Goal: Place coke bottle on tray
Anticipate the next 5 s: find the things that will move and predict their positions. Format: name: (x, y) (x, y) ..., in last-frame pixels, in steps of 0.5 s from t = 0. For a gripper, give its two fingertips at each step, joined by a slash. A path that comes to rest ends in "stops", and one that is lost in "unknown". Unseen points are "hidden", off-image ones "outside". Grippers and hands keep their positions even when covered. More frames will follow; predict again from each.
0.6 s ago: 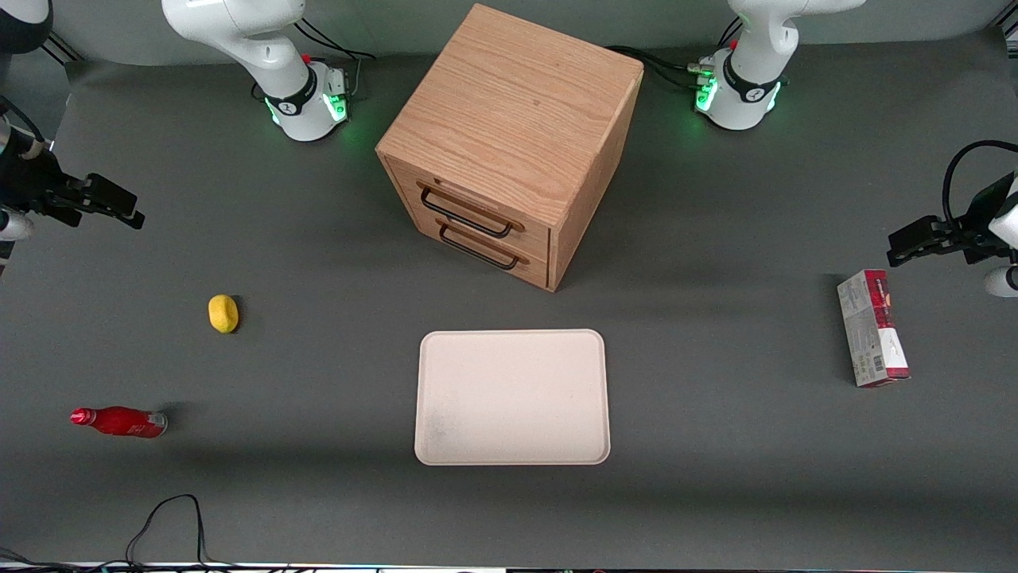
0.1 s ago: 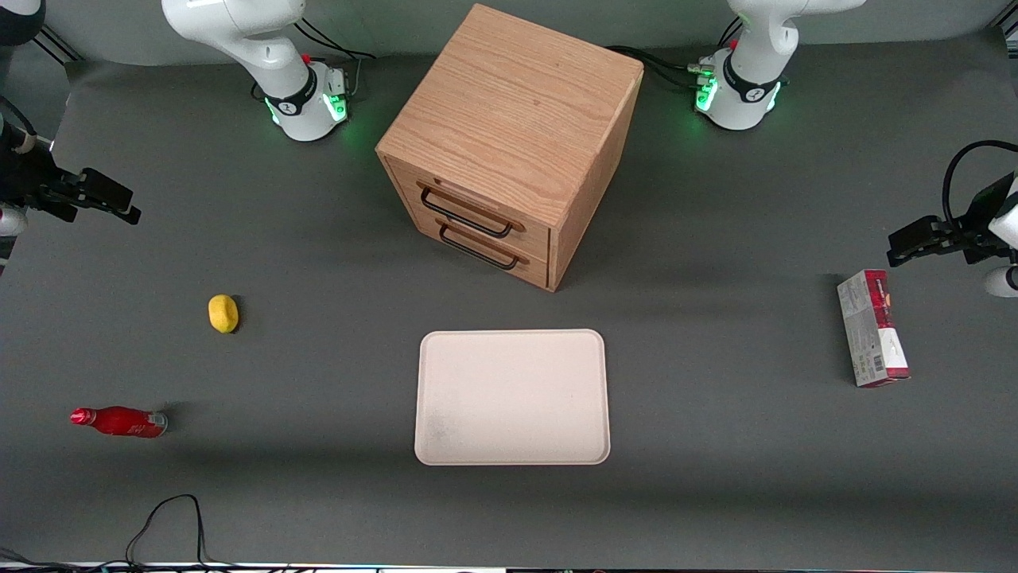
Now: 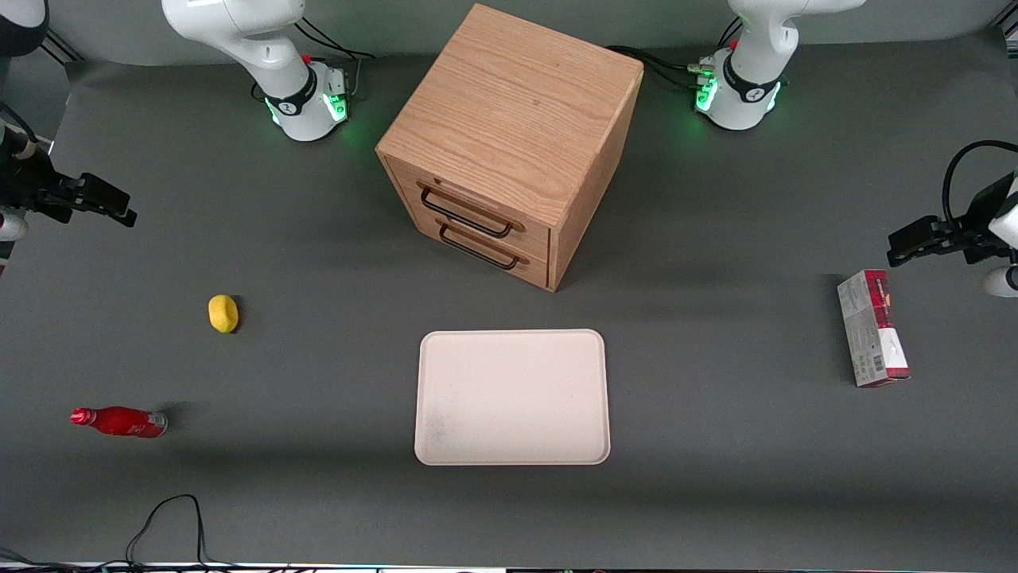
red coke bottle: (121, 422) (121, 422) (121, 422) (121, 422) (122, 422) (125, 423) (131, 422) (185, 389) (337, 390) (413, 413) (430, 421)
gripper: (73, 219)/(131, 223) outside/(56, 300) (31, 381)/(85, 379) (68, 406)/(119, 402) (81, 413)/(124, 409) (95, 418)/(112, 416) (96, 416)/(114, 416) (123, 372)/(142, 377) (321, 368)/(339, 376) (406, 394)/(422, 400) (417, 408)/(432, 414)

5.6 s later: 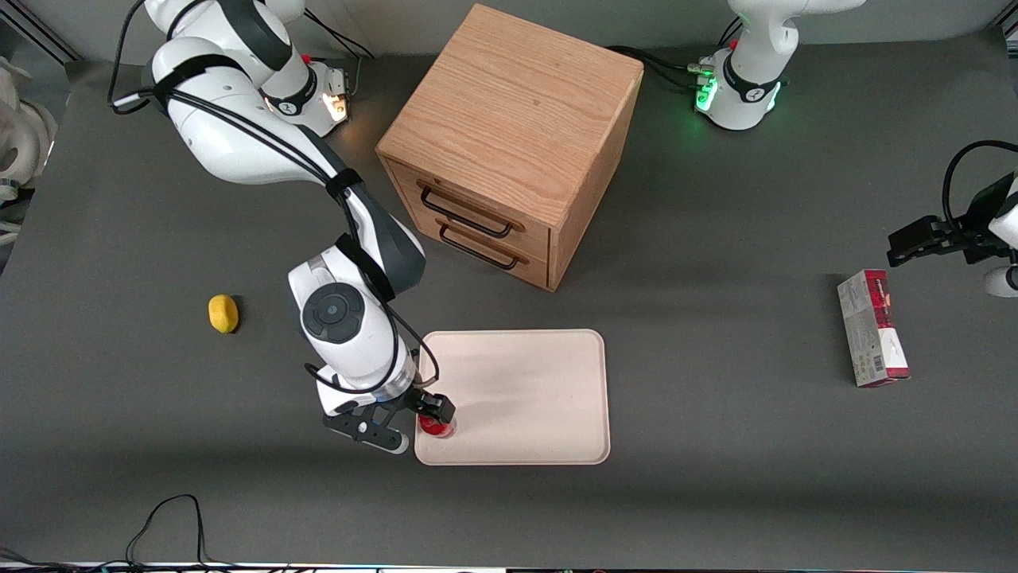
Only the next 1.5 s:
gripper: (399, 405)/(441, 419) (289, 368)/(344, 376) (114, 284)/(174, 289) unknown

